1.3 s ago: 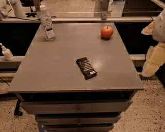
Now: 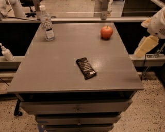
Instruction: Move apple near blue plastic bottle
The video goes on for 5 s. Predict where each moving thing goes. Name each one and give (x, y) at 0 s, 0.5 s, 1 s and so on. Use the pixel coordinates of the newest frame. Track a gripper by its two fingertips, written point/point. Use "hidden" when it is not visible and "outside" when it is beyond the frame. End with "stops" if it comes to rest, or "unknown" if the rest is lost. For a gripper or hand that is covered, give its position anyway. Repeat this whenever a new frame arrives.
red apple: (107, 32) (107, 32) (107, 32) (107, 32) (107, 32) (107, 32) (108, 31) (105, 26) (104, 24) (92, 22) (72, 21)
white gripper with yellow fingers: (135, 56)/(141, 24) (126, 47)/(137, 21) (118, 42)/(131, 22) (110, 40)/(123, 24) (105, 39)/(116, 25) (102, 36)/(110, 26) (103, 34)/(108, 27) (101, 29)/(105, 22) (99, 27)/(104, 20) (87, 25)/(92, 17) (67, 24)/(73, 16)

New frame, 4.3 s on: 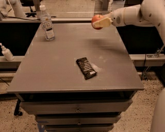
red apple: (98, 22) (79, 21) (66, 24) (59, 28) (57, 32) (57, 34) (57, 35) (57, 36) stops
white gripper with yellow fingers: (93, 25)/(98, 18) (73, 25)/(79, 17) (61, 28)/(67, 19) (54, 33)/(60, 23) (53, 36)/(58, 27) (52, 38)/(57, 29) (52, 40)/(57, 30) (52, 41)/(57, 31) (52, 42)/(59, 30) (53, 44)/(65, 27) (61, 42)/(75, 24)

